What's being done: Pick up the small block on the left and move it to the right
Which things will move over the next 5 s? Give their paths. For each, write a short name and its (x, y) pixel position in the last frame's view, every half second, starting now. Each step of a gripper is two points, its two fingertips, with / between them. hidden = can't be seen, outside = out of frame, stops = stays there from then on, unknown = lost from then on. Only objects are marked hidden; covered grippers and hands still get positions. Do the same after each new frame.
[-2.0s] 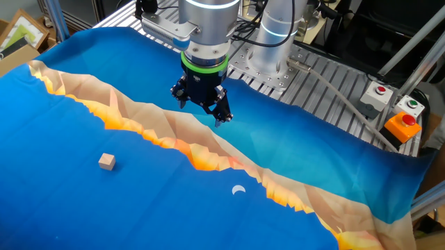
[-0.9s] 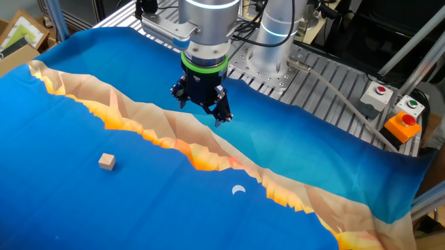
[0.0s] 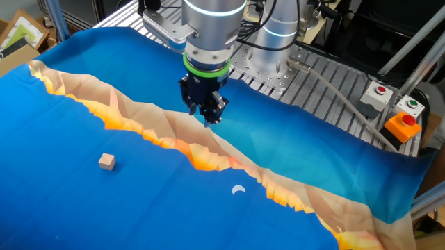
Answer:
gripper: (207, 132)/(192, 119) (200, 127)/(198, 125) (199, 126)/(199, 126) (199, 126)/(199, 126) (199, 126)/(199, 126) (199, 126)/(199, 126) (178, 138)/(178, 138) (134, 140)/(134, 140) (90, 138)/(90, 138) (88, 138)/(88, 138) (86, 143)/(86, 143)

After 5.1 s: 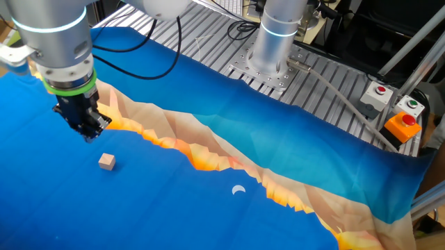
gripper: (87, 142)/(87, 142) (87, 142)/(87, 142) (88, 141)/(88, 141) (86, 143)/(86, 143) (89, 139)/(89, 139) (96, 142)/(96, 142) (96, 145)/(96, 145) (92, 153)/(92, 153) (89, 162)/(89, 162) (95, 161)/(95, 161) (95, 163)/(95, 163)

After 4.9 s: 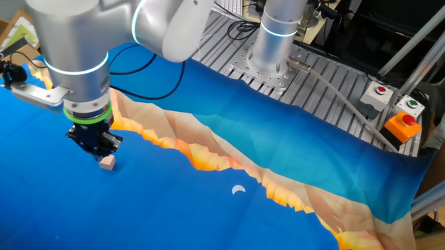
gripper: (96, 164)/(96, 164) (100, 163)/(100, 163) (99, 163)/(99, 163) (100, 164)/(100, 164) (99, 165)/(99, 164) (106, 167)/(93, 162) (105, 170)/(92, 164) (105, 171)/(92, 166) (103, 170)/(94, 166) (103, 166)/(94, 163) (103, 155)/(93, 151)

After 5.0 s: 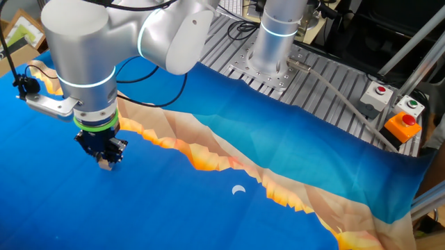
small wooden block: (106, 162) (104, 152) (104, 152) (93, 142) (93, 142) (93, 141) (109, 146) (131, 146) (131, 146) (131, 146) (134, 152)
gripper: (103, 169)/(93, 166) (103, 161)/(93, 158) (98, 150)/(89, 146) (91, 146)/(81, 142) (89, 145)/(79, 141) (89, 146)/(79, 142) (94, 149)/(84, 146) (123, 149)/(113, 145) (145, 149)/(136, 144) (148, 150)/(139, 145) (150, 150)/(141, 144)

